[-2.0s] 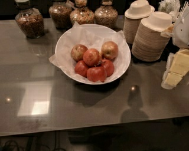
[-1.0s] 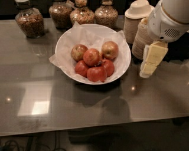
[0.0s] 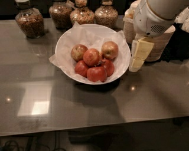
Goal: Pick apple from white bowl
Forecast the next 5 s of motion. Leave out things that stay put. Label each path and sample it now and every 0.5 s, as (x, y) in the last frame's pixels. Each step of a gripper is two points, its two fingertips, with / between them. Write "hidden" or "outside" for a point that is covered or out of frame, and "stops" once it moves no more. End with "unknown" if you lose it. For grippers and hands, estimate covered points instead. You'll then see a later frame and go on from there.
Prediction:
robot gripper: (133, 70)/(124, 19) (135, 67)/(128, 15) (134, 67)/(126, 16) (131, 67)/(122, 18) (127, 65)/(118, 18) (126, 61)/(116, 20) (125, 60)/(116, 23) (124, 59)/(115, 26) (123, 59)/(113, 28) (121, 60)/(111, 30) (119, 60)/(110, 33)

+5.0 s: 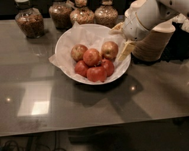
robot gripper: (119, 60)/(110, 33) (118, 60)/(109, 34) (115, 60)/(108, 37) (113, 60)/(107, 40) (111, 63)/(104, 42) (111, 64)/(104, 42) (113, 66)/(105, 43) (114, 68)/(105, 39) (113, 66)/(105, 40) (111, 63)/(105, 43) (110, 62)/(105, 44)

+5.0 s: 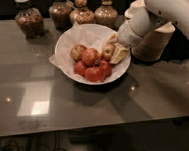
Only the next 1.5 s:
red-yellow apple: (110, 53) (108, 53) (107, 50) (106, 40)
robot gripper: (110, 62)/(105, 44) (110, 62)/(104, 44) (108, 60)/(102, 41) (108, 51)/(101, 29)

